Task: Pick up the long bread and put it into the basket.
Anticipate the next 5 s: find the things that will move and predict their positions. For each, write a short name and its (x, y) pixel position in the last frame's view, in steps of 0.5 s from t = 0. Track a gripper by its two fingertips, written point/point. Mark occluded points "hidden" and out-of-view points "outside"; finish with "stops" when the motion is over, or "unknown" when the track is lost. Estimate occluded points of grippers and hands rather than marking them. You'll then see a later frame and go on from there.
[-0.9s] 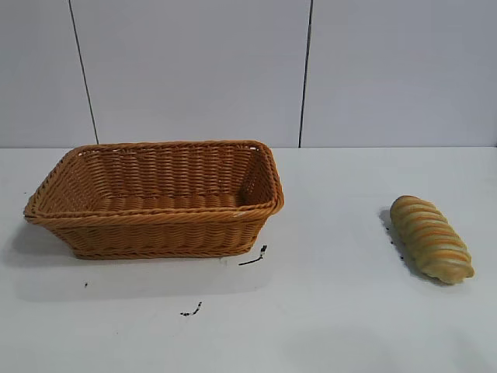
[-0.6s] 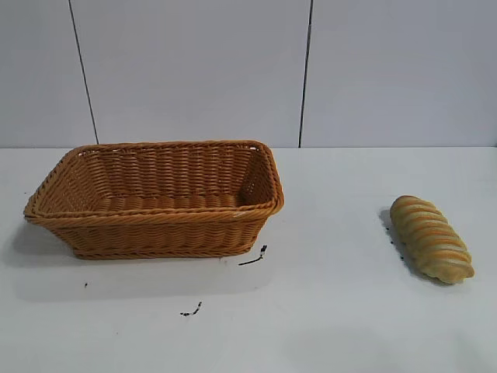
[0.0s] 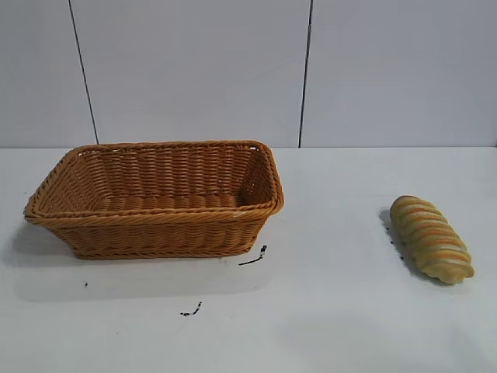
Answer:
long ridged bread loaf: (431, 239) (431, 239) (431, 239) (431, 237) (428, 197) (425, 157) (422, 117) (289, 94) (187, 105) (155, 161) (147, 202)
black robot gripper: outside outside (430, 173)/(495, 170) (402, 206)/(475, 203) (403, 179)/(464, 172) (405, 151)/(453, 142) (407, 123)/(443, 111) (281, 104)/(302, 93) (185, 119)/(196, 108) (159, 178)/(166, 165) (153, 204)/(162, 193)

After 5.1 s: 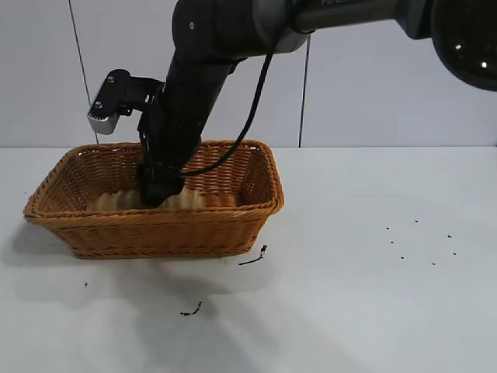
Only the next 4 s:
black robot gripper: (151, 208)/(162, 197) (152, 142)/(160, 132) (234, 128)/(262, 121) (317, 114)/(364, 110) (380, 99)/(443, 96) (445, 91)/(480, 88) outside outside outside

